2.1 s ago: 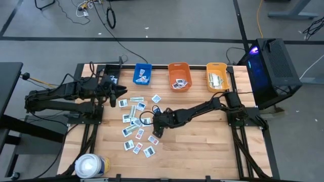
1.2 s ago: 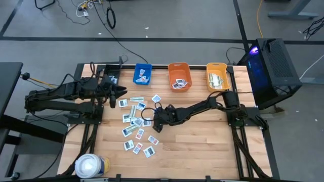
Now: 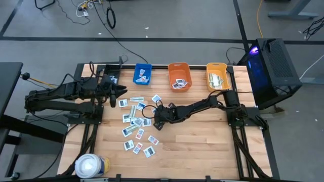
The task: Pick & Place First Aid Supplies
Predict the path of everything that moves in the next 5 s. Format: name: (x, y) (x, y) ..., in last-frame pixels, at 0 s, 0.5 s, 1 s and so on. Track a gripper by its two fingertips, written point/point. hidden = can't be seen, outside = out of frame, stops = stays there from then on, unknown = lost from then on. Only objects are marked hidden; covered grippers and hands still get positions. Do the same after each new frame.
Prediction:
small white sachet: hidden hidden hidden hidden (171, 81) (178, 68) (182, 60) (183, 67) hidden hidden hidden
robot's left gripper: (127, 87)/(128, 90) (127, 87)/(128, 90) (127, 86)/(128, 89) (128, 85)/(129, 88) (128, 85)/(129, 88) (128, 87)/(129, 90) (128, 85)/(129, 88) (127, 82)/(128, 85) (126, 80)/(127, 83) (126, 81)/(128, 84) (128, 82)/(129, 85)
robot's right gripper: (158, 119)/(162, 115) (159, 118)/(161, 115) (159, 117)/(161, 115) (161, 107)/(162, 106) (167, 89)/(168, 88) (178, 69)/(180, 68) (182, 61)/(184, 61) (183, 71)/(184, 70) (182, 73)/(185, 72) (176, 80)/(178, 79) (170, 92)/(173, 87)

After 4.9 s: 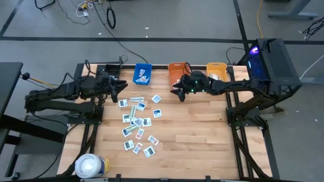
robot's left gripper: (127, 82)/(128, 84) (134, 90)/(135, 93) (135, 92)/(136, 95) (137, 95)/(138, 98) (138, 96)/(138, 99) (138, 101)/(138, 105) (138, 104)/(138, 107) (139, 102)/(139, 105) (142, 107)/(143, 112) stops
robot's right gripper: (171, 91)/(173, 86) (169, 99)/(171, 92) (168, 110)/(169, 101) (171, 108)/(171, 99) (177, 100)/(178, 91) (179, 96)/(180, 87) (181, 92)/(183, 84) (181, 92)/(183, 84) (182, 97)/(184, 89) (183, 94)/(183, 92) (182, 92)/(182, 92)

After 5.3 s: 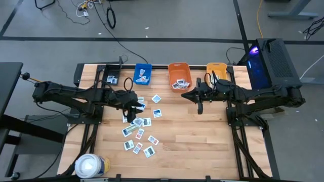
robot's right gripper: (181, 95)/(181, 95) (187, 104)/(186, 104) (202, 107)/(202, 107) (216, 100)/(216, 100) (231, 97)/(231, 96) (243, 89)/(243, 89) stops

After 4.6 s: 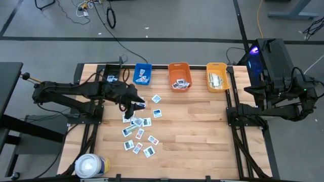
robot's left gripper: (145, 103)/(145, 109) (139, 112)/(137, 118) (129, 121)/(126, 127) (126, 131)/(125, 138) (128, 134)/(128, 141) (132, 128)/(132, 135) (134, 132)/(135, 138) (134, 135)/(135, 141) (131, 132)/(132, 137) (130, 130)/(132, 135) (130, 126)/(133, 131)

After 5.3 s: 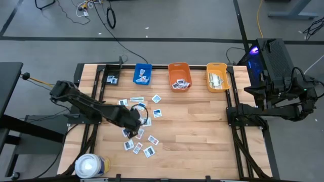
robot's left gripper: (131, 120)/(133, 126) (130, 121)/(133, 130) (130, 124)/(133, 132) (130, 125)/(134, 132) (130, 125)/(132, 132) (129, 125)/(132, 131) (130, 126)/(132, 131) (130, 129)/(132, 133) (130, 129)/(131, 132) (132, 128)/(133, 131) (144, 113)/(145, 116)

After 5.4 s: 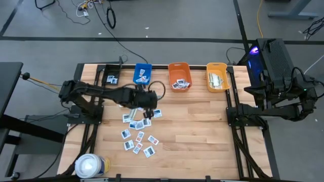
robot's left gripper: (151, 98)/(152, 101) (164, 83)/(165, 86) (170, 78)/(171, 82) (171, 78)/(172, 81) (171, 77)/(172, 81) (171, 77)/(172, 81) stops
robot's right gripper: (243, 90)/(243, 89) (243, 90)/(243, 89) (245, 81)/(245, 80) (247, 76)/(247, 75) (230, 70)/(230, 69) (200, 76)/(201, 75) (178, 87)/(182, 81) (174, 82)/(179, 77) (175, 81)/(178, 78) stops

